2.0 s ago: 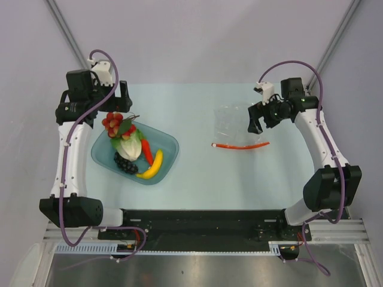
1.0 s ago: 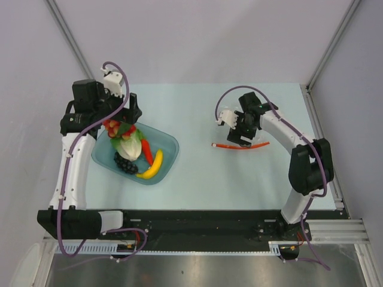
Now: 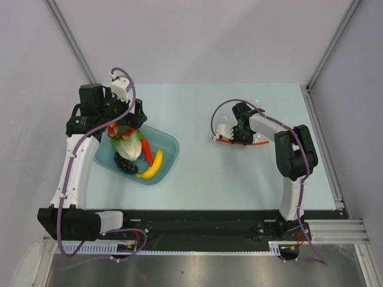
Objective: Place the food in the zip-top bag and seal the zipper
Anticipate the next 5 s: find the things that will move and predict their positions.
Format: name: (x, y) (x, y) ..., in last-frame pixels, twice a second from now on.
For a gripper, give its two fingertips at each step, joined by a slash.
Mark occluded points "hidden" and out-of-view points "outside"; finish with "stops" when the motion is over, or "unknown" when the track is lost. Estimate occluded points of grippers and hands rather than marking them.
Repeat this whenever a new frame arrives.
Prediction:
clear zip-top bag with orange zipper: (241, 124) (244, 126) (242, 125) (236, 128) (224, 131) (223, 132) (220, 133) (214, 143) (216, 141) (214, 139) (214, 138)
robot's left gripper: (128, 109)/(147, 117) (145, 115)/(162, 122) (178, 120)/(191, 122) (198, 124)/(210, 126) (208, 124)/(209, 124) (211, 132)/(211, 132) (207, 132)/(207, 132) (189, 131)/(191, 132) (158, 108)/(171, 114) (128, 102)/(144, 111) (126, 114)/(136, 122)
robot's right gripper: (245, 144)/(245, 144) (247, 131)/(247, 131) (237, 124)/(237, 124) (226, 127)/(226, 127) (224, 126)/(224, 126) (236, 126)/(241, 126) (232, 125)/(232, 125) (233, 138)/(233, 138) (230, 139)/(230, 139) (226, 136)/(226, 136) (225, 133)/(225, 133)

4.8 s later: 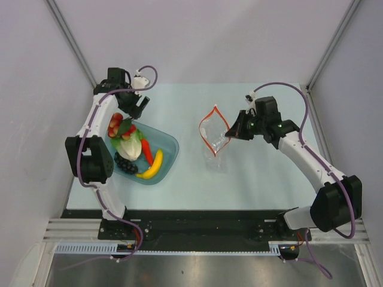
clear zip-top bag with orange zipper: (214, 139) (214, 138) (215, 137) (216, 137) (216, 137) (216, 137) (215, 136) (212, 138) (213, 142) (214, 149) (212, 155)
green and white lettuce: (127, 143) (127, 143) (127, 143) (126, 142) (126, 142) (129, 142) (132, 143) (151, 115) (190, 103) (222, 114) (213, 123)
red lychee bunch with leaf: (119, 126) (120, 127) (137, 135) (152, 146) (159, 155) (159, 155) (161, 159) stops
orange carrot: (145, 149) (145, 149) (146, 149) (147, 148) (147, 146) (148, 146) (153, 147) stops
yellow banana: (153, 167) (153, 167) (153, 167) (155, 169) (158, 171) (158, 171) (159, 175) stops
robot's left gripper: (126, 106)/(140, 116) (130, 118)/(132, 120) (148, 120)/(148, 120) (152, 140)/(162, 150) (111, 133)/(129, 128) (117, 142)/(133, 134) (128, 142)/(136, 136) (130, 118)/(130, 118) (191, 99)/(191, 99) (223, 112)/(223, 112) (207, 123)/(207, 123)
robot's right gripper: (226, 135)/(226, 135) (225, 132)/(225, 132) (225, 132)/(225, 132) (226, 131)/(226, 131) (226, 131)/(226, 131) (226, 133)/(226, 133) (225, 131)/(225, 131) (223, 132)/(223, 132) (217, 134)/(217, 134) (217, 131)/(217, 131) (224, 134)/(224, 134)

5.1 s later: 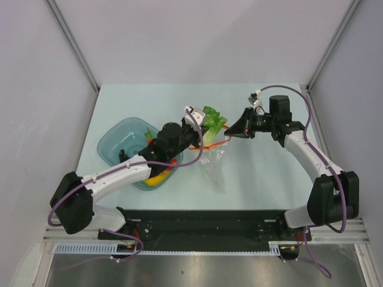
clear zip-top bag with orange zipper: (211, 156) (211, 157) (211, 162) (210, 162) (208, 156) (202, 144) (198, 131) (198, 128) (213, 133) (218, 142) (208, 148)
green and white lettuce: (211, 127) (210, 141) (208, 148) (206, 149) (204, 147) (201, 138) (201, 127) (201, 129) (218, 139) (223, 149) (206, 157)
robot's left gripper: (207, 126)/(207, 126) (211, 143)/(211, 143) (212, 143)/(212, 143) (211, 147)/(211, 147) (207, 149)/(207, 149) (206, 133)/(206, 133) (202, 118)/(203, 118) (197, 119)/(200, 119) (190, 110)/(208, 118) (188, 125)/(190, 149) (196, 158)/(196, 158)
robot's right gripper: (225, 133)/(225, 133) (226, 133)/(226, 133) (225, 135)/(225, 135) (223, 134)/(223, 134) (223, 130)/(223, 130) (218, 130)/(218, 130) (209, 130)/(209, 130) (210, 109)/(210, 109) (220, 115)/(220, 115) (225, 120)/(225, 120) (221, 131)/(221, 131)

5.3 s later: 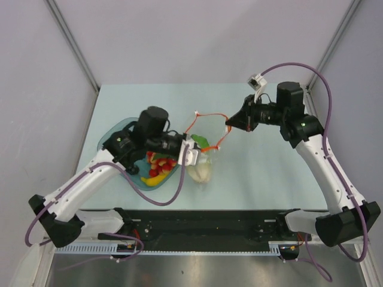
clear zip-top bag with orange zipper: (205, 148) (218, 157) (222, 162) stops
green and white lettuce: (200, 159) (222, 165) (225, 170) (226, 170) (226, 170) (226, 170) (226, 170) (227, 170) stops
red lychee bunch with leaf: (162, 161) (162, 161) (162, 161) (161, 157) (167, 145) (195, 128) (213, 156) (212, 151) (215, 156) (218, 162) (216, 163)
robot's left gripper: (203, 151)/(203, 151) (204, 151)/(203, 169) (172, 136)/(180, 149) (175, 150)/(176, 152) (177, 132)/(177, 132) (207, 107)/(207, 107) (226, 142)/(226, 142) (222, 134)/(222, 134) (234, 151)/(234, 151) (232, 160)/(232, 160) (229, 166)/(227, 169)
robot's right gripper: (226, 122)/(226, 122) (228, 137)/(228, 137) (233, 139)/(233, 139) (237, 140)/(237, 140) (236, 143)/(236, 143) (235, 144)/(235, 144) (234, 145)/(234, 145) (235, 146)/(235, 146) stops

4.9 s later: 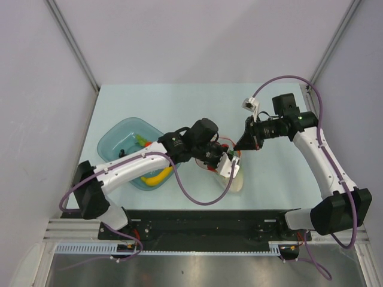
clear zip-top bag with orange zipper: (221, 164) (221, 167) (224, 166) (224, 166) (221, 170) stops
green and white lettuce: (229, 171) (230, 170) (230, 170) (230, 171) (225, 179) stops
red lychee bunch with leaf: (217, 160) (213, 170) (217, 167) (218, 166) (214, 172) stops
orange carrot: (154, 149) (154, 149) (154, 149) (154, 149) (154, 149) (154, 149) (154, 149) (154, 149) (153, 149) (154, 133) (194, 120)
robot's left gripper: (231, 161)/(230, 161) (238, 143)/(229, 162) (202, 171)/(194, 182) (210, 170)/(210, 170) (214, 172)/(214, 172) (202, 140)/(201, 156) (149, 135)/(153, 147) (161, 144)/(160, 156) (164, 157)/(162, 163) (165, 123)/(165, 124) (208, 106)/(210, 108)

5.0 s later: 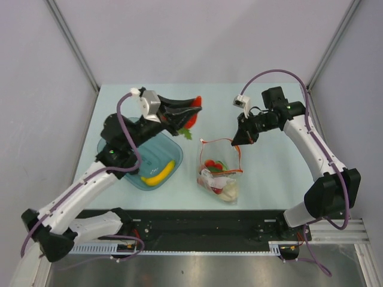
orange carrot: (191, 117) (219, 153) (221, 153) (219, 160) stops
yellow banana: (159, 175) (159, 175) (159, 175) (159, 175) (159, 175) (159, 175) (159, 175) (159, 175) (159, 175) (158, 165) (175, 116)
robot's left gripper: (200, 102)/(201, 105) (233, 144)/(233, 147) (230, 154)/(229, 157) (226, 168)/(225, 171) (232, 170)/(225, 180) (233, 148)/(229, 158) (183, 121)/(184, 126) (144, 143)/(152, 150) (164, 162)/(172, 170) (166, 162)/(170, 165) (179, 105)/(184, 107)

